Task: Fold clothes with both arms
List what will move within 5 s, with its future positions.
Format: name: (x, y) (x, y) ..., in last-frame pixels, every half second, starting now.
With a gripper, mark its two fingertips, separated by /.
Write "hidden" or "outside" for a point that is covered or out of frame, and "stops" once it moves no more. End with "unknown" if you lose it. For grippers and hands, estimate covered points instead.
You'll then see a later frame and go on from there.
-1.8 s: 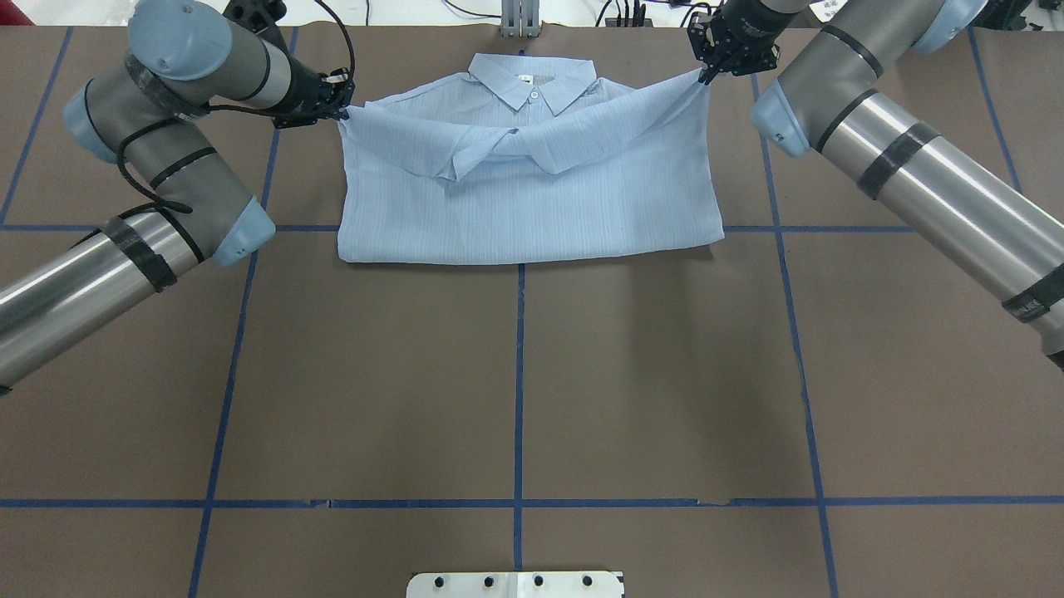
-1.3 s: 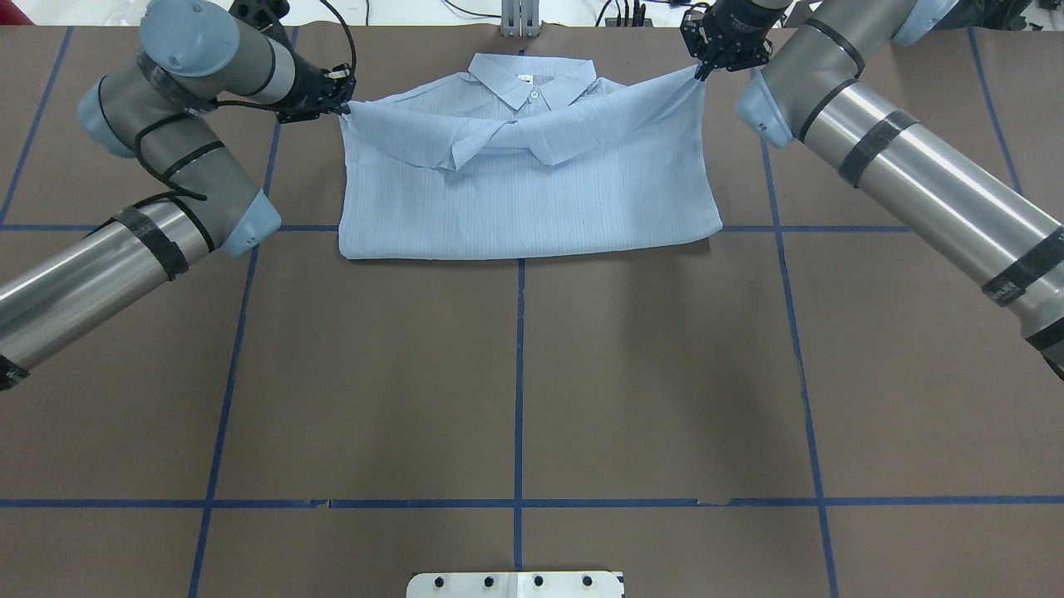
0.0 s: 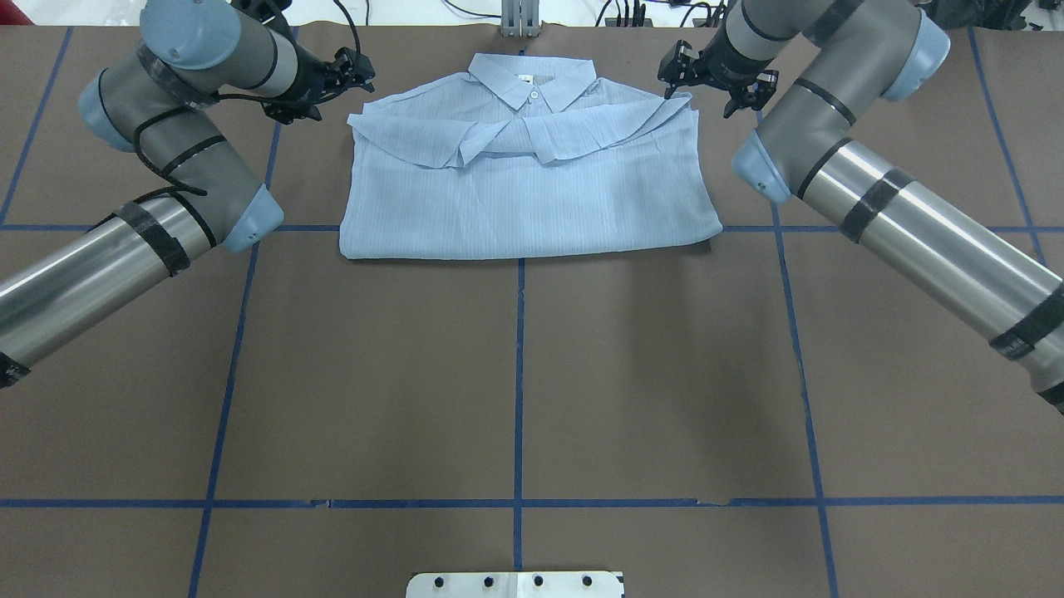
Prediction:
light blue shirt: (529, 171) (529, 171) (529, 171) (529, 171) (541, 178) (583, 212) (649, 289) (678, 385) (683, 407) stops
robot's left gripper: (321, 113)/(369, 89) (320, 112)/(369, 87) (320, 112)/(368, 87) (319, 114)/(367, 88) (318, 114)/(367, 88) (316, 113)/(364, 87) (317, 116)/(365, 87) (319, 117)/(367, 88) (346, 138)/(395, 110) (429, 250)/(484, 221) (465, 334)/(517, 308)
robot's right gripper: (670, 96)/(723, 113) (679, 183)/(732, 195) (685, 210)/(732, 220) (691, 219)/(711, 223) (714, 230)/(715, 230) (763, 285)/(764, 285) (797, 433)/(798, 433) outside (736, 585)/(767, 578) (718, 429)/(781, 429) (718, 361)/(779, 367)

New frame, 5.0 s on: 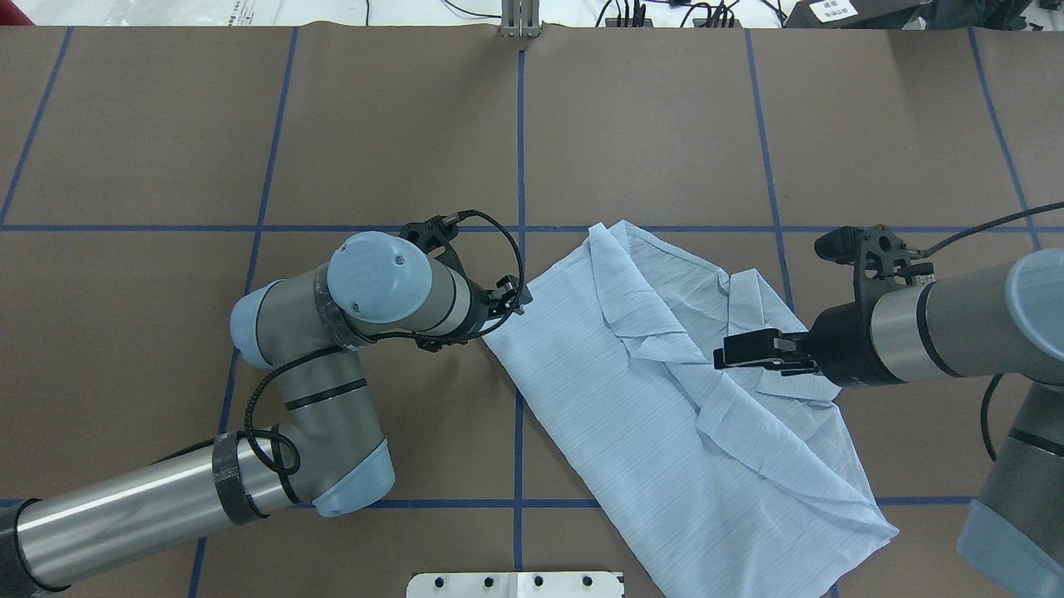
light blue shirt: (683, 407) (683, 407) (683, 407) (682, 405) (680, 402) (639, 375) (591, 343) (575, 317) (567, 305) stops
robot's left gripper: (465, 334)/(517, 308) (472, 337)/(520, 313) (474, 337)/(517, 316) (491, 331)/(508, 323) (493, 308)/(494, 308) (451, 244)/(451, 243) (454, 178)/(455, 178) (467, 136)/(467, 136) (465, 121)/(472, 118) (408, 124)/(455, 102) (351, 160)/(408, 138)
robot's right gripper: (718, 361)/(779, 367) (711, 352)/(772, 358) (712, 347)/(772, 355) (712, 346)/(773, 353) (714, 344)/(774, 352) (711, 339)/(772, 347) (697, 330)/(757, 339) (695, 330)/(756, 339) (693, 326)/(753, 335) (677, 326)/(737, 333) (621, 374)/(684, 371)

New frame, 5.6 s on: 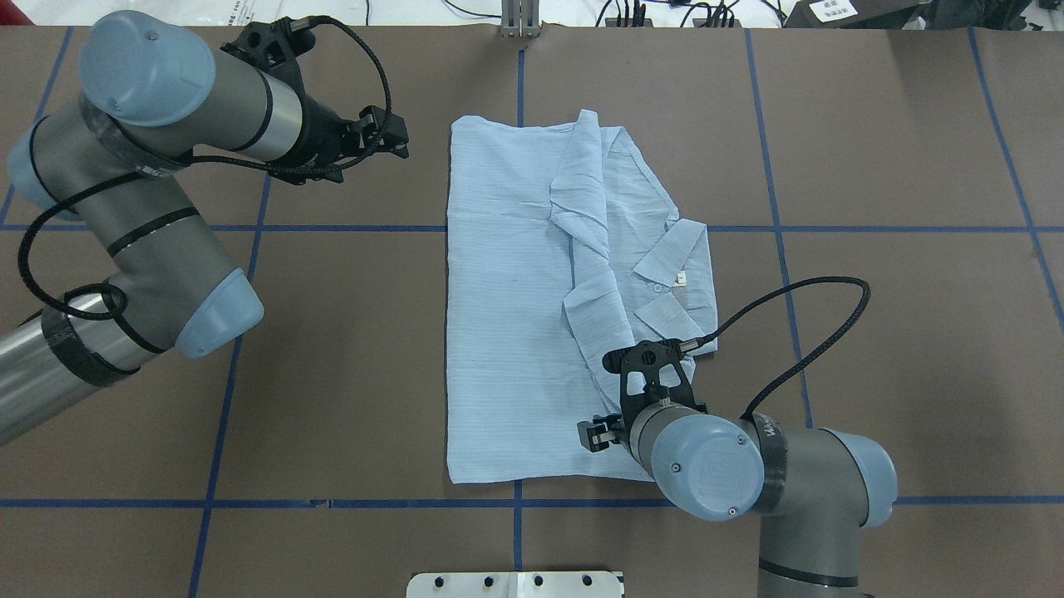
robot's left gripper: (344, 175)/(404, 153) (349, 182)/(408, 161) (353, 187)/(412, 167) (357, 191)/(416, 170) (367, 199)/(426, 178) (374, 204)/(433, 183) stops
robot's right gripper: (600, 423)/(663, 409) (607, 427)/(668, 410) (615, 430)/(675, 412) (624, 424)/(684, 406) (676, 400)/(735, 379) (748, 377)/(809, 354) (670, 321)/(732, 299) (614, 299)/(672, 277) (618, 314)/(674, 293) (630, 319)/(685, 297) (691, 294)/(746, 270)

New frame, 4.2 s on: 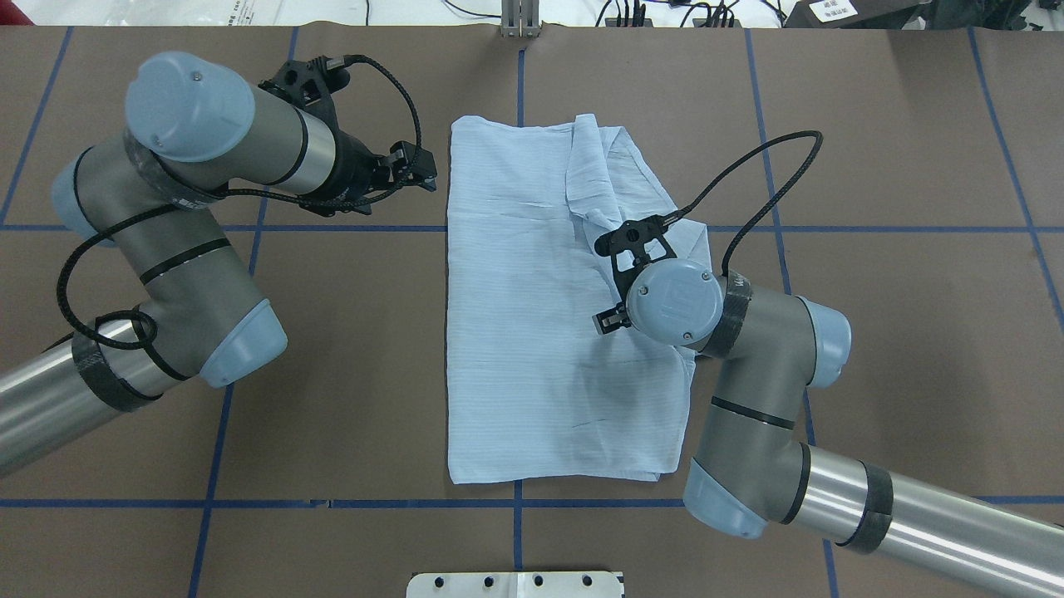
robot's right gripper: (619, 318)/(675, 296) (641, 317)/(696, 294) (721, 280)/(776, 254) (729, 244)/(786, 219) (651, 211)/(706, 186) (613, 238)/(665, 212) (601, 244)/(650, 218) (617, 223)/(667, 198) (684, 180)/(735, 156) (717, 148)/(769, 122) (694, 176)/(747, 156)

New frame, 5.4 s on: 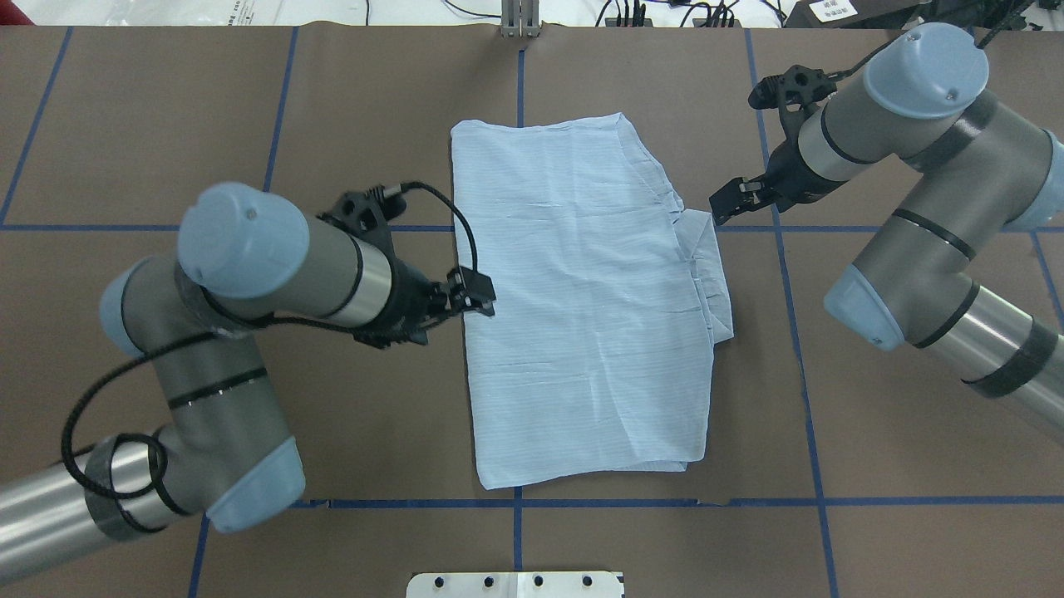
robot's left gripper: (428, 331)/(488, 307) (470, 472)/(531, 443) (470, 502)/(527, 474) (473, 497)/(523, 471) (481, 491)/(520, 471) (500, 477)/(508, 473) (503, 464)/(504, 464) (487, 471)/(517, 455) (470, 478)/(528, 448) (475, 478)/(530, 449) (487, 474)/(524, 454)
robot's right gripper: (716, 216)/(774, 204) (736, 245)/(796, 239) (738, 256)/(798, 251) (736, 259)/(796, 253) (736, 258)/(796, 253) (737, 259)/(797, 254) (731, 264)/(792, 261) (715, 275)/(777, 276) stops

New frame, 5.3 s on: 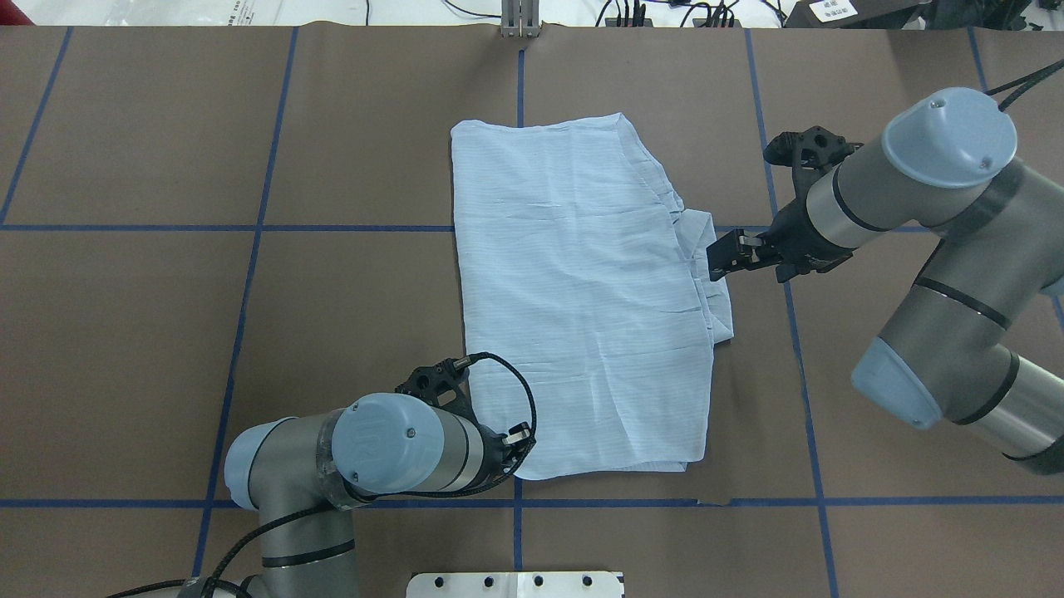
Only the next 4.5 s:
robot's left gripper: (495, 467)/(519, 454) (505, 448)/(506, 447) (501, 438)/(502, 438) stops
robot's right gripper: (713, 275)/(775, 276) (705, 282)/(767, 285) (643, 326)/(706, 343) (622, 380)/(681, 411) (631, 406)/(689, 441) (640, 423)/(698, 457) (640, 432)/(698, 465) (638, 438)/(694, 469) (646, 443)/(682, 463) (653, 445)/(675, 458)

